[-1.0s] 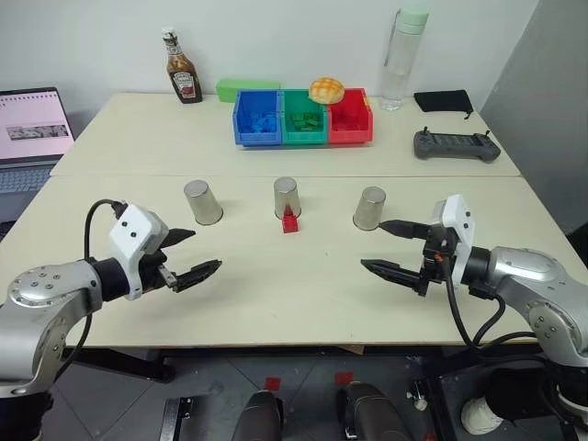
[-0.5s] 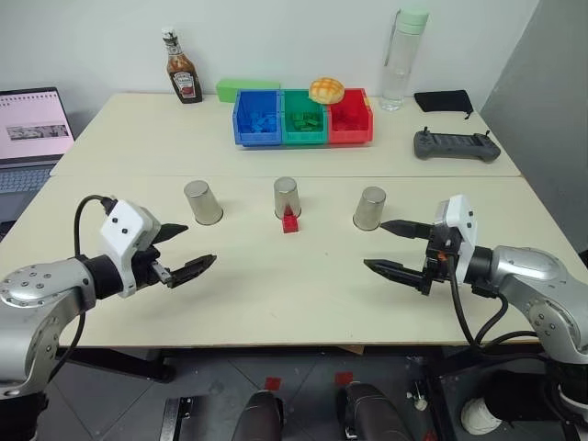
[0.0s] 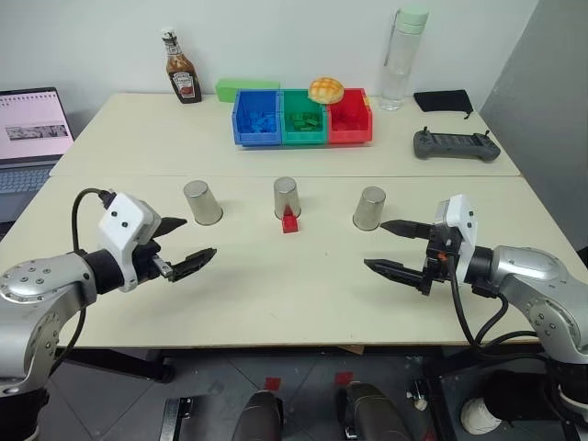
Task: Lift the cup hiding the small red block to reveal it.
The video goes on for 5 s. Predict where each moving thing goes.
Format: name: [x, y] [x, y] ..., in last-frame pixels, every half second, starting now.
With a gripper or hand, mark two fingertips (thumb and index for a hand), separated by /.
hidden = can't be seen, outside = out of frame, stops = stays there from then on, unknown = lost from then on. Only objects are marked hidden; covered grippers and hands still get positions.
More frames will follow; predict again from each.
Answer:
small red block: [289, 224] [289, 224] [289, 224] hidden hidden hidden hidden hidden hidden hidden [208, 210]
steel cup: [287, 198] [287, 198] [283, 181] [264, 179] [229, 169] [194, 201] [198, 203] [198, 203] [198, 203] [198, 203] [187, 178]
steel cup: [203, 202] [203, 202] [203, 202] [203, 202] [203, 202] [289, 199] stops
left gripper: [187, 220]/[217, 250] [188, 221]/[219, 249] [188, 218]/[219, 246] [188, 218]/[219, 245] [188, 218]/[219, 245] [186, 217]/[216, 245] [158, 214]/[192, 236] [159, 203]/[195, 216] [180, 196]/[217, 203] [188, 196]/[221, 200] [175, 173]/[207, 171]
right gripper: [379, 225]/[364, 261] [379, 225]/[364, 262] [379, 225]/[364, 261] [378, 224]/[363, 261] [378, 223]/[362, 260] [377, 223]/[361, 259] [371, 222]/[354, 257] [349, 220]/[335, 258] [327, 222]/[314, 263] stops
hand on the left: outside outside [289, 186]/[268, 171] [273, 183]/[250, 177] [231, 176]/[217, 166] [243, 194]/[227, 170] [404, 139]/[398, 128] outside outside outside outside
hand on the right: outside outside outside outside [187, 193]/[167, 198] [331, 186]/[331, 203] [542, 154]/[553, 177] outside outside outside outside

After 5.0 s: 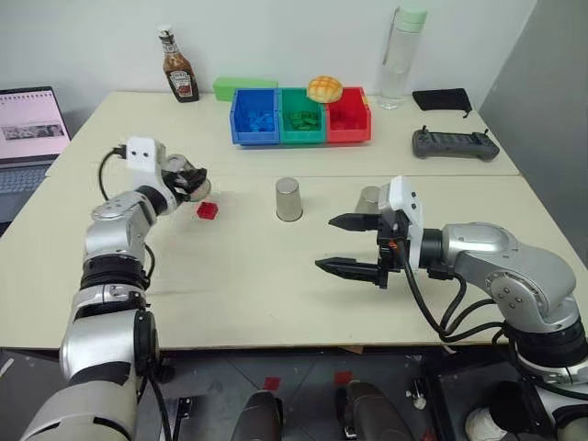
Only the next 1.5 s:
steel cup: [187, 178] [153, 197] [153, 203] [147, 207]
left gripper: [175, 173]/[207, 171] [141, 190]/[170, 189] [133, 183]/[169, 181] [153, 171]/[189, 191]

